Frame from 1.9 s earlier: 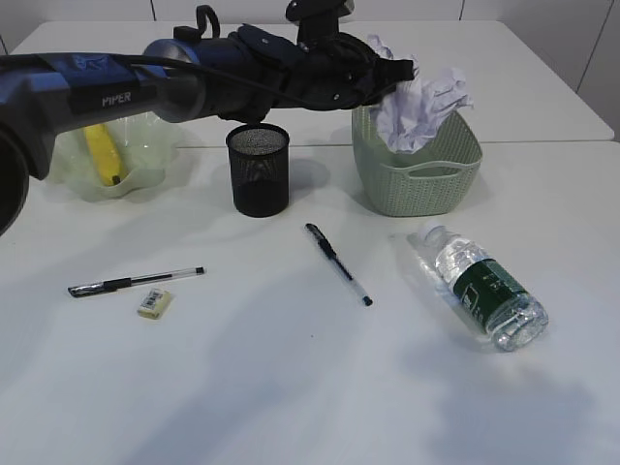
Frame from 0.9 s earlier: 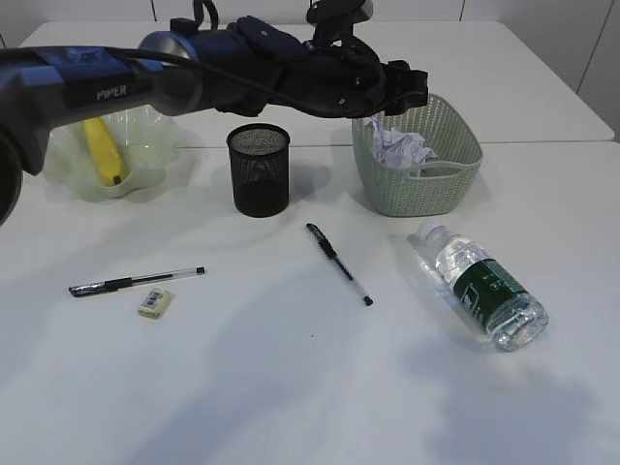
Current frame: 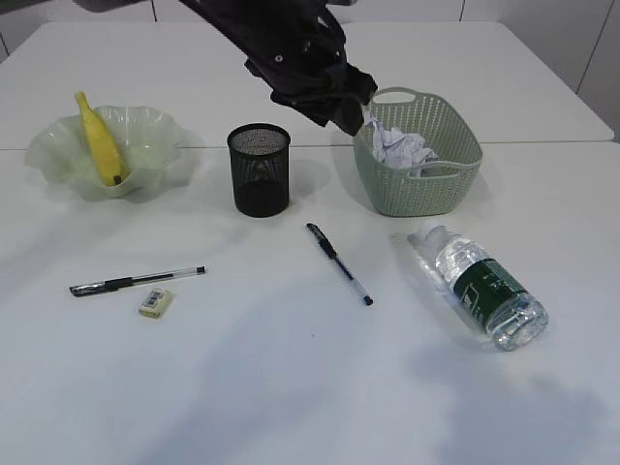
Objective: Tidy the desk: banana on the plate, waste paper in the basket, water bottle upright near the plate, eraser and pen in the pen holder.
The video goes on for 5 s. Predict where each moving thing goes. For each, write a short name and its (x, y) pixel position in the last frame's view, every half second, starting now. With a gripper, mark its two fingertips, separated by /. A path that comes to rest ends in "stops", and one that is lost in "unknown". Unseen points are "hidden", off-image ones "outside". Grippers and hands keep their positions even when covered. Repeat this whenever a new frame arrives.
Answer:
robot's left gripper: (342, 123)/(367, 130) (294, 94)/(320, 101) (141, 108)/(170, 113) outside outside outside outside outside outside stops
robot's right gripper: outside outside outside outside outside (521, 207)/(573, 186) (451, 244)/(497, 220) (455, 249)/(499, 230) (445, 261)/(487, 241) (433, 259)/(474, 241) (432, 278)/(472, 260)

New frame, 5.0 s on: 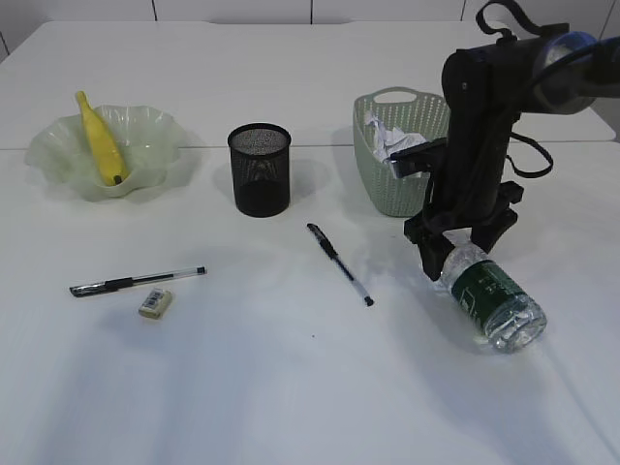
water bottle with green label: (484, 289) (482, 289) (478, 288) (474, 273) (496, 239) (562, 245) (584, 247) (578, 248) (549, 237) (508, 221) (438, 138)
robot's left gripper: outside outside outside outside outside outside outside outside outside outside/(11, 174) (25, 141)/(50, 143)
robot's right gripper: (432, 277)/(472, 258) (434, 280)/(470, 264) (437, 278)/(464, 266) (428, 260)/(456, 250) (446, 221)/(479, 212) (530, 237)/(569, 225) (541, 213)/(582, 202) (537, 228)/(575, 214) (499, 201)/(534, 185) (457, 188)/(489, 175) (391, 98)/(418, 86)

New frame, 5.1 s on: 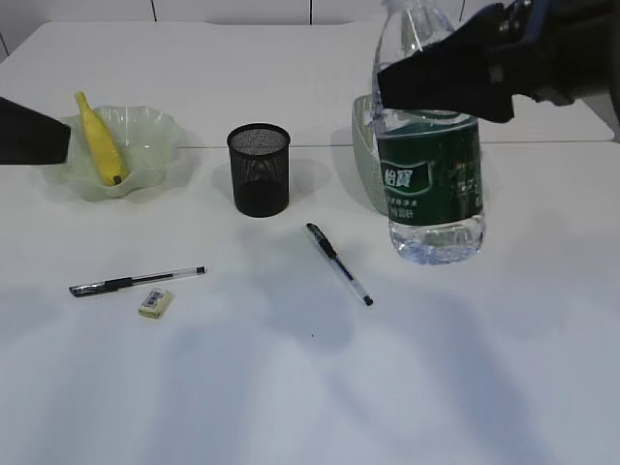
water bottle with green label: (427, 123) (392, 88) (376, 67) (372, 58) (369, 58) (369, 58) (368, 56) (361, 55) (348, 64) stops
robot's left gripper: (36, 139)/(59, 141) (88, 137)/(104, 146) (126, 43)/(132, 43) (190, 28)/(192, 29) (276, 47)/(293, 39) (292, 71)/(308, 78) (296, 38)/(311, 45) (317, 40)/(324, 38) (384, 60)/(403, 60) (400, 85)/(423, 89) (415, 49)/(444, 48)
robot's right gripper: (387, 88)/(414, 76) (355, 21)/(378, 12) outside outside outside outside outside outside outside stops

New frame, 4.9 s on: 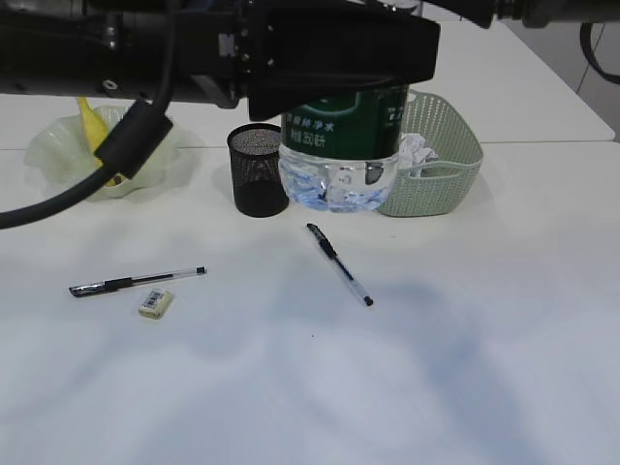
water bottle with green label: (350, 61) (350, 61) (350, 60) (351, 60) (351, 69) (352, 77) (352, 77) (352, 78) (352, 78) (352, 78) (332, 68)
robot's left gripper: (415, 51)/(443, 51) (417, 52)/(442, 50) (420, 52)/(438, 50) (420, 52)/(437, 50) (417, 72)/(433, 75) (417, 71)/(433, 75) (417, 72)/(433, 77) (417, 72)/(433, 77) (417, 73)/(433, 78) (417, 74)/(433, 79) (385, 72)/(408, 79)
robot's right gripper: outside outside outside outside outside outside outside outside outside (594, 6)/outside outside

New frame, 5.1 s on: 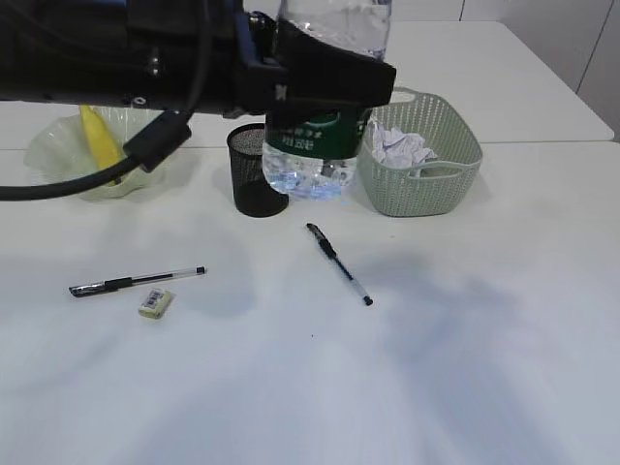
water bottle with green label: (328, 66) (247, 71) (165, 76) (154, 106) (168, 138) (178, 161) (180, 170) (180, 171) (180, 172) (168, 174) (166, 175)
robot's left gripper: (376, 69)/(400, 79) (234, 23)/(256, 33) (176, 54)/(193, 68) (185, 122)/(196, 135) (201, 148)/(210, 160) (209, 164)/(217, 176) (207, 173)/(216, 186) (208, 174)/(216, 187) (207, 173)/(217, 188) (201, 168)/(213, 185) (199, 165)/(212, 184)

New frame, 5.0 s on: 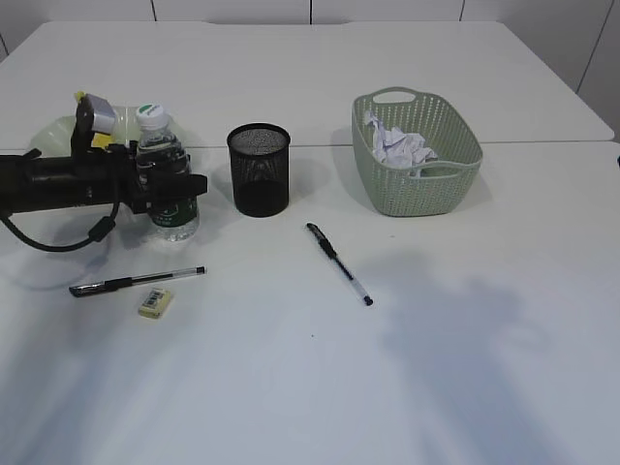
robot's left gripper: (199, 164)/(212, 183) (194, 134)/(209, 155) (187, 84)/(202, 109) outside/(178, 5) outside (24, 103)/(68, 114) outside/(5, 108) outside outside outside outside
robot's right gripper: outside outside outside outside outside outside (586, 163)/outside (410, 149)/(465, 118) (226, 209)/(275, 172) (184, 247)/(231, 210) (175, 254)/(221, 219)

